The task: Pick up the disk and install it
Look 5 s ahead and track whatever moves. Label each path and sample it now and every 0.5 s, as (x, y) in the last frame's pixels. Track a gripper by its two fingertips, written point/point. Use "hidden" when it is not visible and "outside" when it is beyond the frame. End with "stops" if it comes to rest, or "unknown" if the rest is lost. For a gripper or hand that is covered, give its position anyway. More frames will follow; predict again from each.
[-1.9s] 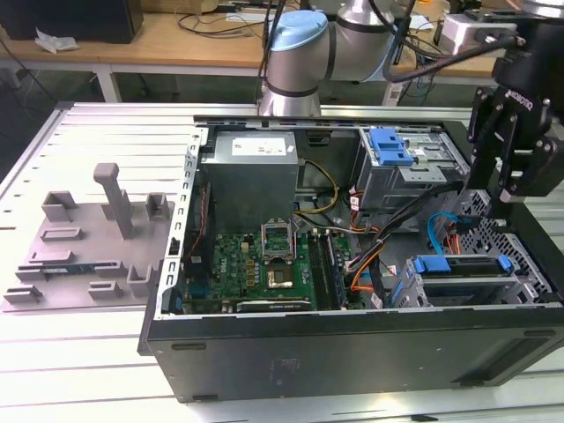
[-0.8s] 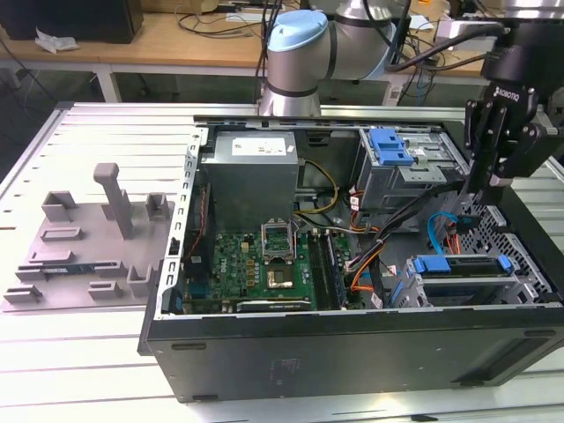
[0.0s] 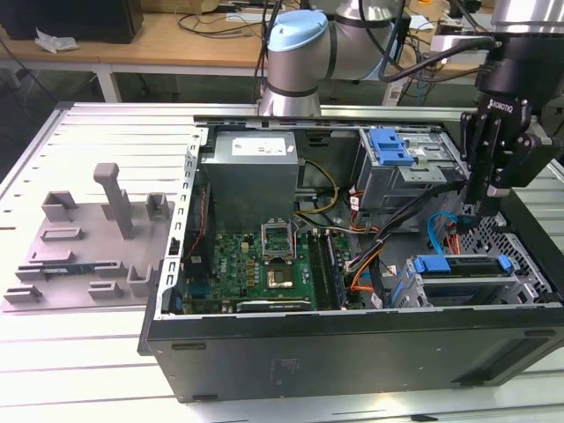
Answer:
gripper: (474, 203)/(486, 213) (471, 207)/(482, 217) (471, 208)/(482, 218) (468, 209)/(479, 218) (465, 210)/(475, 219) (464, 211)/(475, 220) (465, 212)/(475, 221) (470, 217)/(472, 219) (470, 217)/(472, 219) (474, 217)/(476, 219) (483, 217)/(486, 219)

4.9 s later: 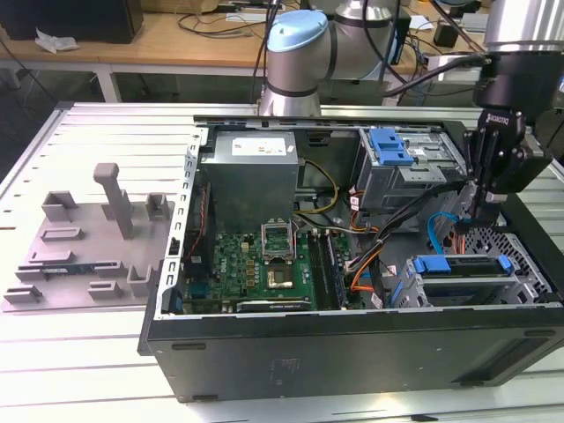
gripper: (483, 217)/(486, 219) (479, 215)/(481, 217) (476, 213)/(478, 215) (480, 211)/(483, 214) (480, 214)/(482, 217) (479, 215)/(481, 219) (479, 217)/(481, 220) (480, 219)/(482, 223) (483, 223)/(485, 227) (485, 227)/(487, 231) (485, 230)/(488, 234)

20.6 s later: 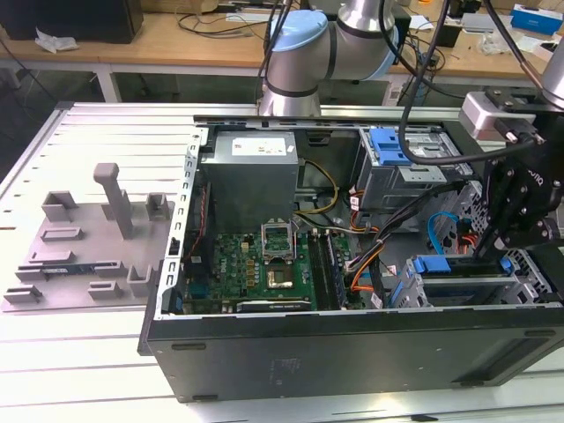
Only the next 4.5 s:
gripper: (487, 252)/(489, 256) (486, 253)/(488, 257) (485, 253)/(488, 258) (489, 244)/(494, 254) (494, 235)/(500, 244) (494, 235)/(500, 244) (494, 235)/(500, 244) (494, 235)/(500, 244) (494, 235)/(500, 244) (490, 225)/(496, 234)

